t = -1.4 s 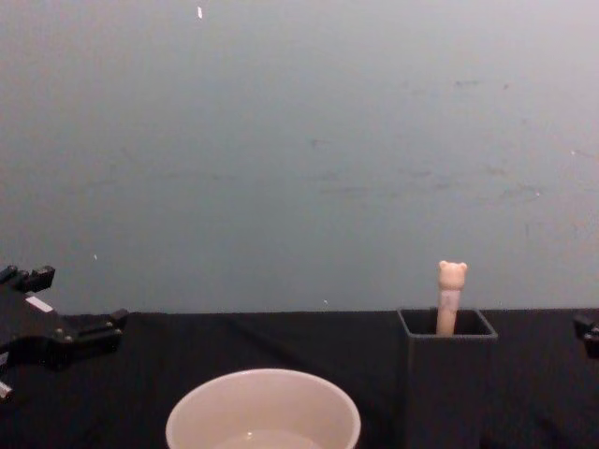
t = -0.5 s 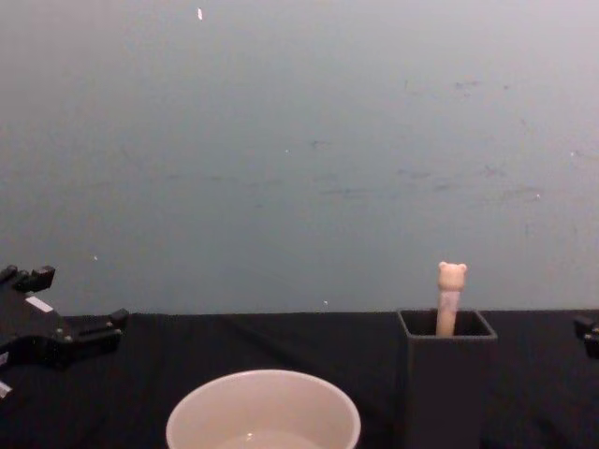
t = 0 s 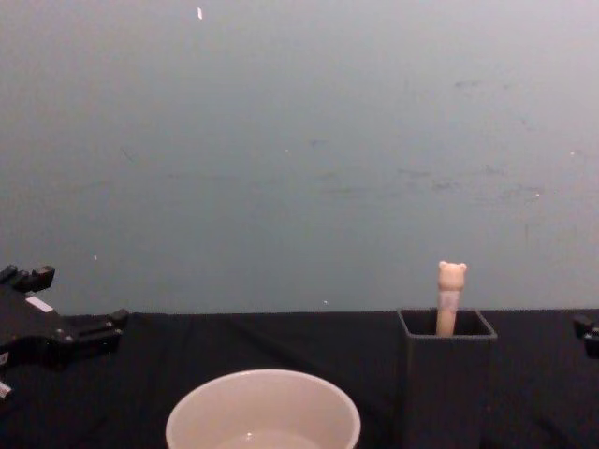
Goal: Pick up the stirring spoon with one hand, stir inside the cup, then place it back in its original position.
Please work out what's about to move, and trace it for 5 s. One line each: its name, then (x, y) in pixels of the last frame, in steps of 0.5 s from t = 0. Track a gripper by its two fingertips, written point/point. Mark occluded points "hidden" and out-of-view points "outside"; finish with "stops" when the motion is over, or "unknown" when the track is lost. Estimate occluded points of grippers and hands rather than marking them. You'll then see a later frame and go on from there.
robot's right gripper: (585, 325)/outside (585, 325)/outside (585, 325)/outside (581, 320)/outside (547, 288)/outside (498, 300)/(545, 273) (448, 297)/(490, 268) (415, 294)/(456, 267) (403, 301)/(444, 271) (407, 300)/(450, 270) (409, 298)/(451, 269)

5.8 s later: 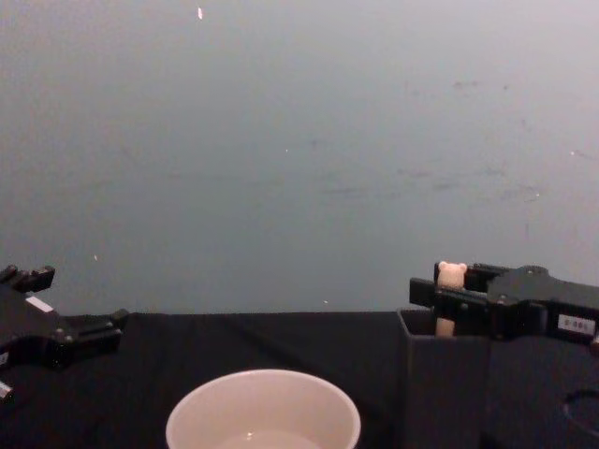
spoon with bear-shaped handle: (441, 363) (443, 335) (445, 307) (444, 273) (434, 214) (398, 203) (324, 262) (276, 315) (267, 355) (273, 368) (273, 384)
robot's right gripper: (418, 290)/(441, 275) (428, 286)/(437, 279) (429, 264)/(438, 258) (447, 180)/(457, 175) (468, 101)/(479, 98) (387, 100)/(398, 96) (293, 170)/(305, 163) (255, 238)/(268, 228) (250, 278)/(263, 266) (256, 290)/(268, 279) (298, 289)/(309, 278)

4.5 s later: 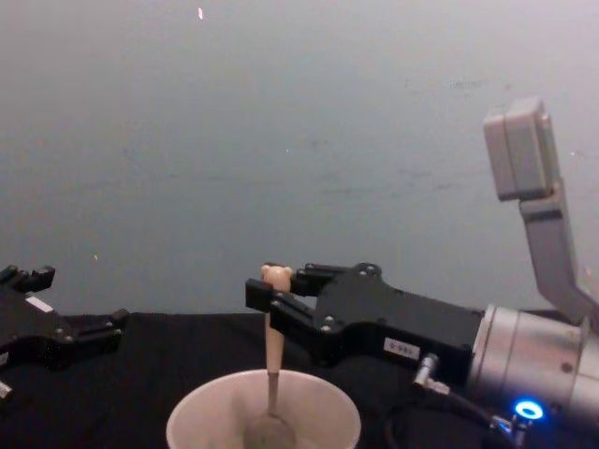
spoon with bear-shaped handle: (273, 368) (273, 384) (272, 401) (285, 396) (301, 387) (301, 390) (275, 405) (250, 386) (277, 370) (304, 382) (293, 397)
robot's right gripper: (256, 290)/(268, 279) (298, 289)/(309, 278) (268, 316)/(280, 302) (240, 305)/(253, 292) (274, 293)/(286, 282) (299, 310)/(311, 297) (254, 324)/(266, 310) (229, 302)/(242, 290) (258, 288)/(270, 277) (296, 303)/(307, 292) (277, 322)/(289, 310)

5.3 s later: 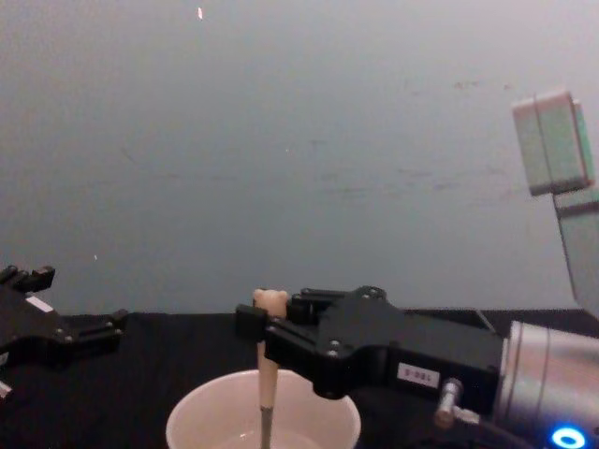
spoon with bear-shaped handle: (267, 400) (278, 386) (289, 372) (288, 371) (267, 392) (260, 393) (275, 362) (289, 331) (332, 231) (393, 172) (411, 208)
robot's right gripper: (247, 318)/(260, 306) (232, 303)/(245, 291) (264, 284)/(276, 274) (287, 293)/(299, 283) (266, 318)/(278, 307) (225, 306)/(239, 294) (252, 280)/(265, 270) (271, 257)/(284, 248) (325, 144)/(338, 138) (391, 83)/(404, 79) (440, 105)/(453, 100)

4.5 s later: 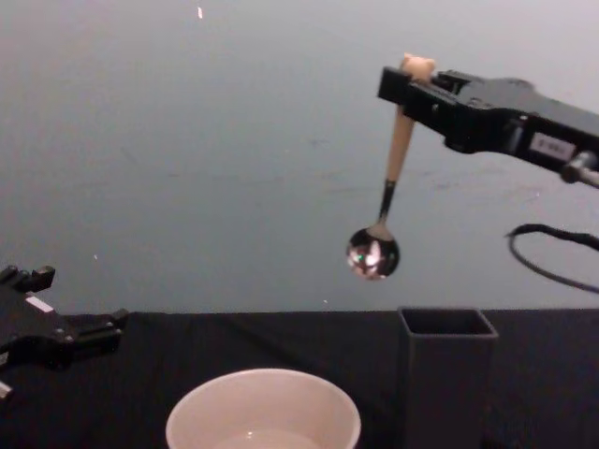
spoon with bear-shaped handle: (393, 172) (411, 208) (428, 244) (446, 280) (444, 319) (443, 359) (445, 363) (446, 363) (451, 363) stops
robot's right gripper: (391, 83)/(404, 79) (440, 105)/(453, 100) (447, 130)/(460, 125) (438, 192)/(450, 187) (431, 252)/(443, 247) (429, 281)/(442, 277) (430, 288)/(443, 283) (417, 291)/(450, 279) (406, 295)/(462, 274) (443, 181)/(504, 164) (513, 270)/(585, 253)

